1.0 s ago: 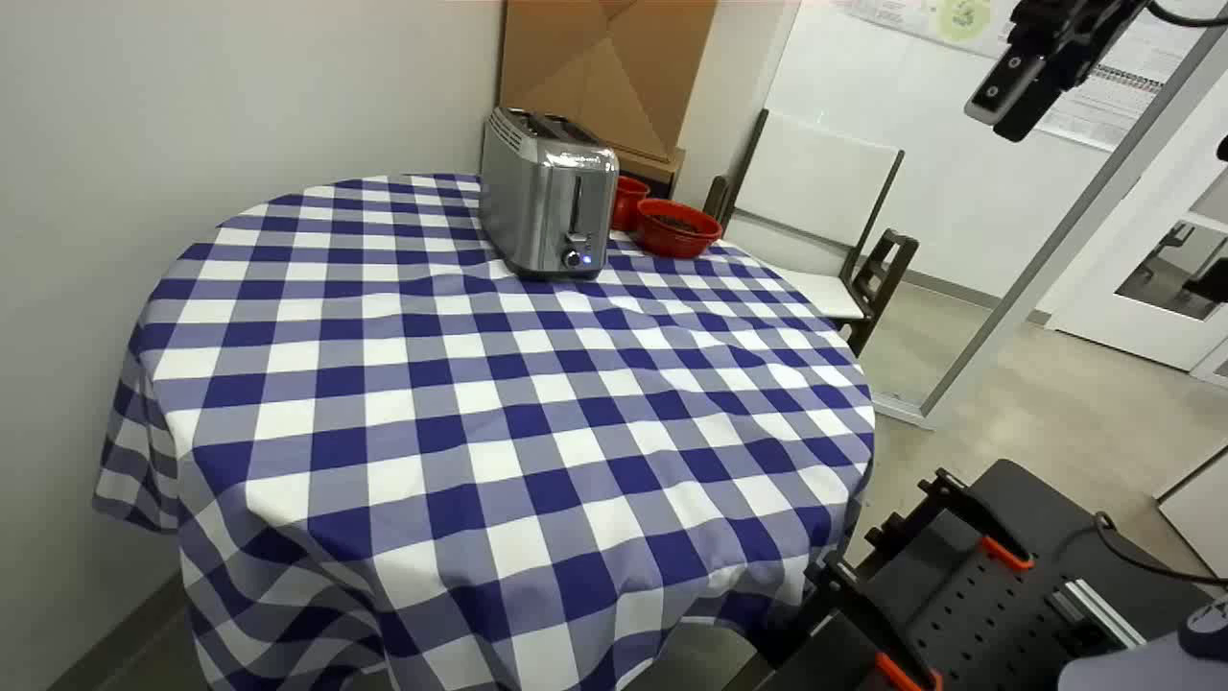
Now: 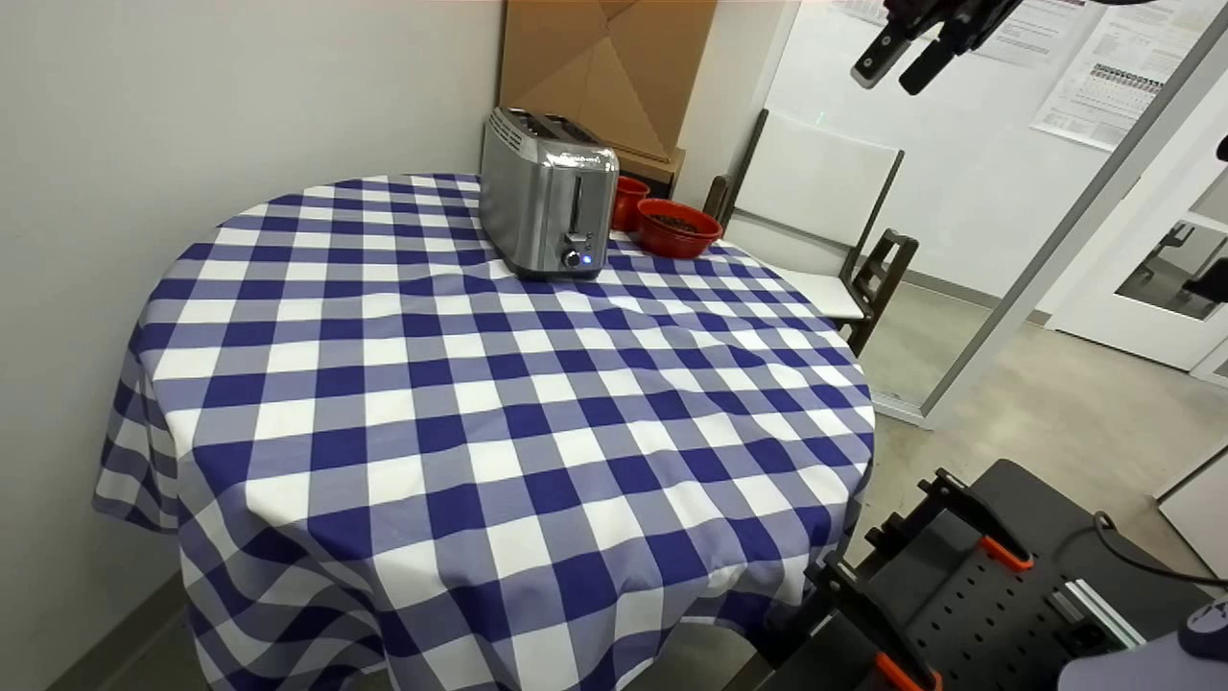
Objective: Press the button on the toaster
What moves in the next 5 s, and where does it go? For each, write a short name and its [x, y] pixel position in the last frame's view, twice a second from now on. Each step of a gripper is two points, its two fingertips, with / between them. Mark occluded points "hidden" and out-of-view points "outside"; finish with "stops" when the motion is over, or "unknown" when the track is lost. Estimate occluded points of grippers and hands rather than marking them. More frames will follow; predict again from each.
gripper: [902, 85]/[857, 80] [814, 163]/[767, 171] [741, 217]/[694, 232] [707, 213]/[657, 225] [648, 243]/[597, 256] [636, 260]/[587, 277] [646, 250]/[598, 267] [646, 250]/[599, 267] [639, 250]/[591, 266] stops

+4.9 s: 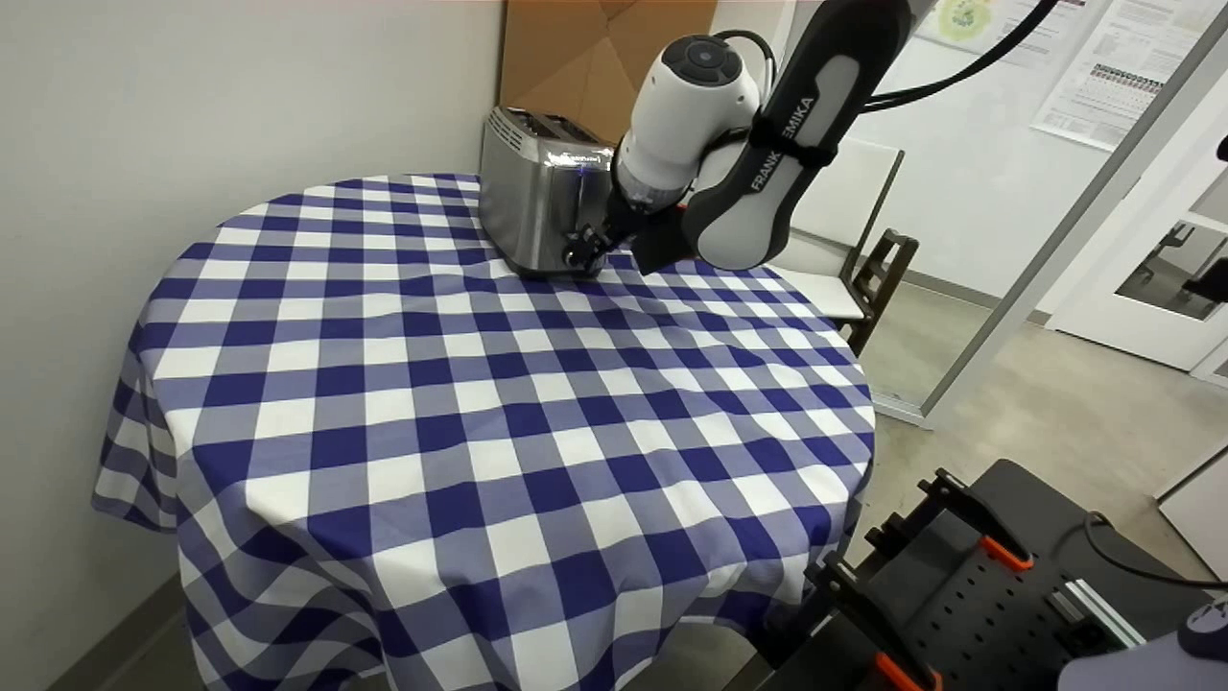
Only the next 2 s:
black toaster lever: [576, 238] [586, 191] [585, 190] [585, 190] hidden
gripper: [634, 248]/[587, 267] [639, 246]/[592, 265] [635, 254]/[587, 271] [606, 288]/[550, 297] [653, 267]/[588, 269]

